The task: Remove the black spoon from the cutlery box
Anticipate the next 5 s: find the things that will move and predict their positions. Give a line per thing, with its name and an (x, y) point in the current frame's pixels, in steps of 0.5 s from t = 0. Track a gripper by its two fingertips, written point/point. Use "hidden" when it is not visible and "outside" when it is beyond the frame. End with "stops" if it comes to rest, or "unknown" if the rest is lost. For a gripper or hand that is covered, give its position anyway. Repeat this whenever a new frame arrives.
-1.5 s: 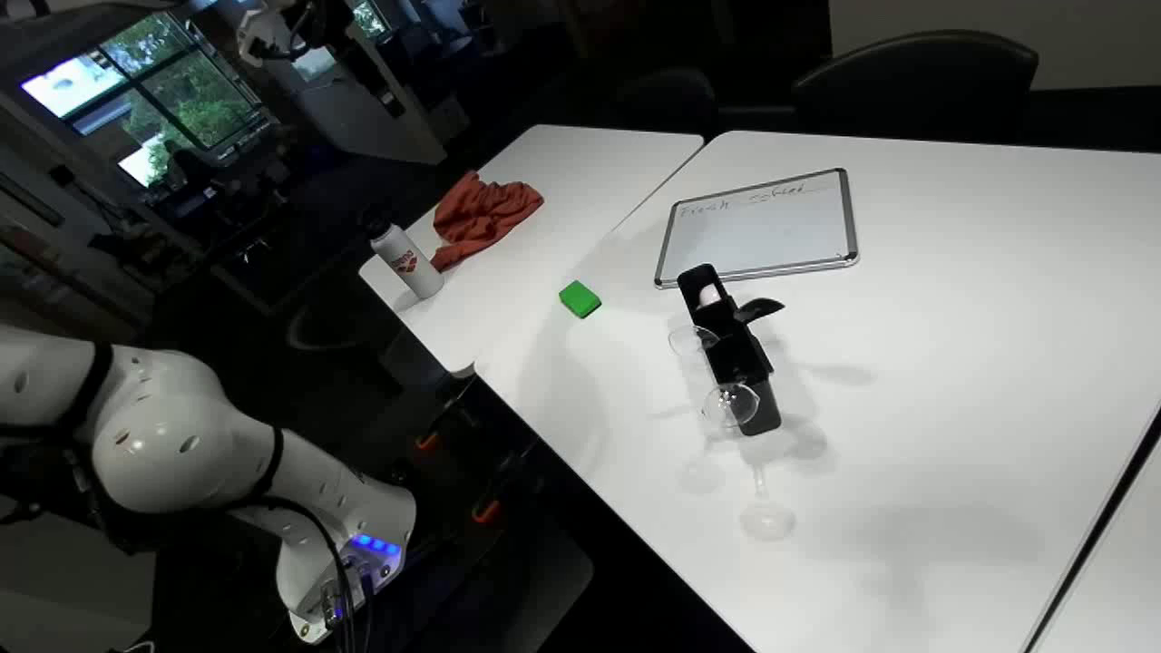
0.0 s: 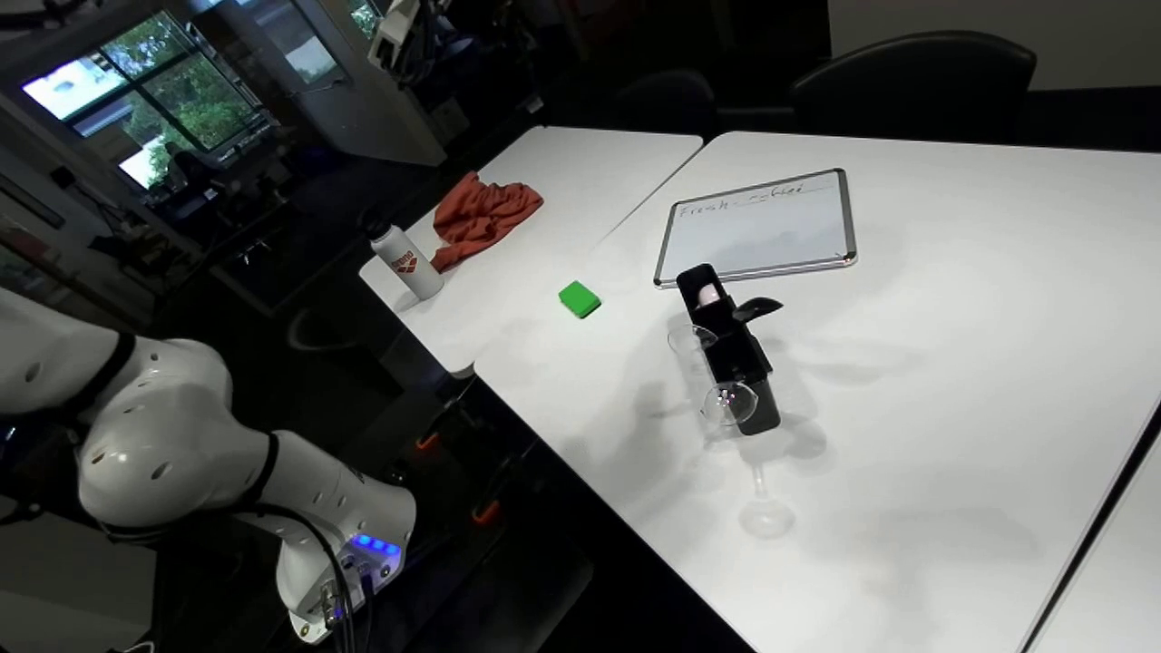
black spoon: (747, 339) (747, 339) (747, 339) (747, 339) (747, 339) (747, 340) (747, 341) (747, 343) (744, 331) (733, 279) (744, 226)
gripper: (557, 119)/(556, 83) (624, 172)/(641, 124) (639, 182)/(657, 131) (700, 270)/(710, 200) (726, 322)/(724, 253) (748, 337)/(746, 267) (758, 349)/(748, 281) (765, 335)/(755, 286) (763, 306)/(760, 295) (753, 267)/(751, 261) (743, 186)/(741, 179)

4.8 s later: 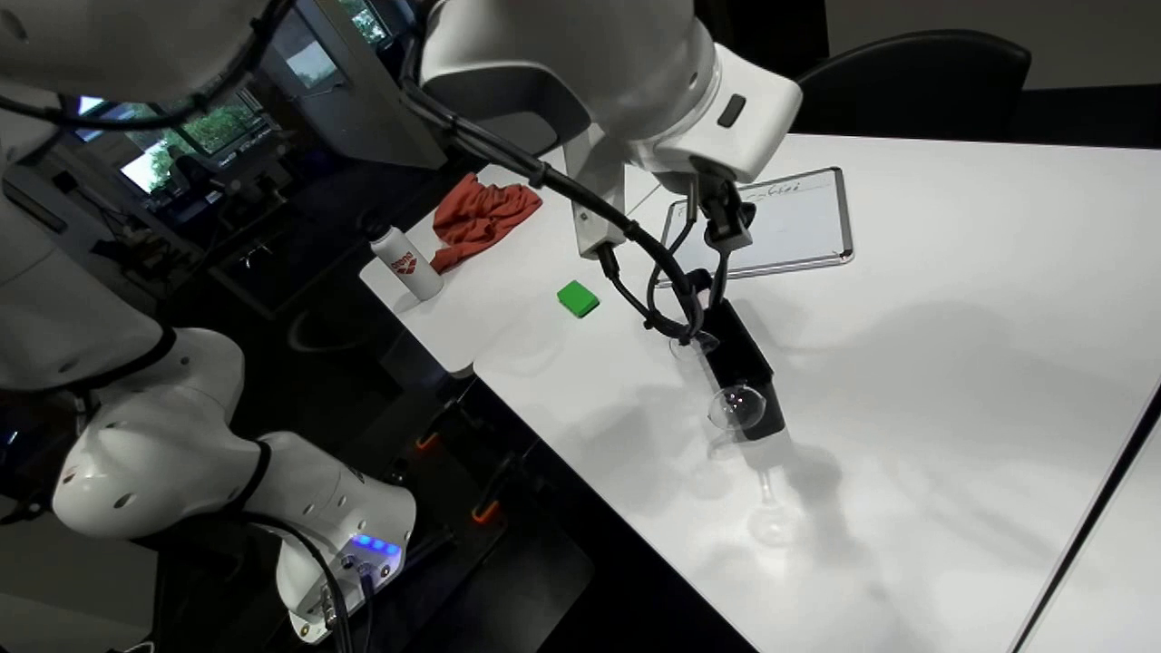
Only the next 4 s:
black spoon: (726, 249) (785, 199) (897, 306) (911, 382) (883, 468) (826, 533) (802, 542) stops
gripper: (739, 223)/(738, 217) (789, 147)/(787, 141) (906, 250)/(905, 243) (951, 343)/(953, 338) (935, 370)/(938, 366) (959, 374)/(973, 351) (954, 308)/(974, 268) (906, 235)/(942, 172) (809, 207)/(850, 131)

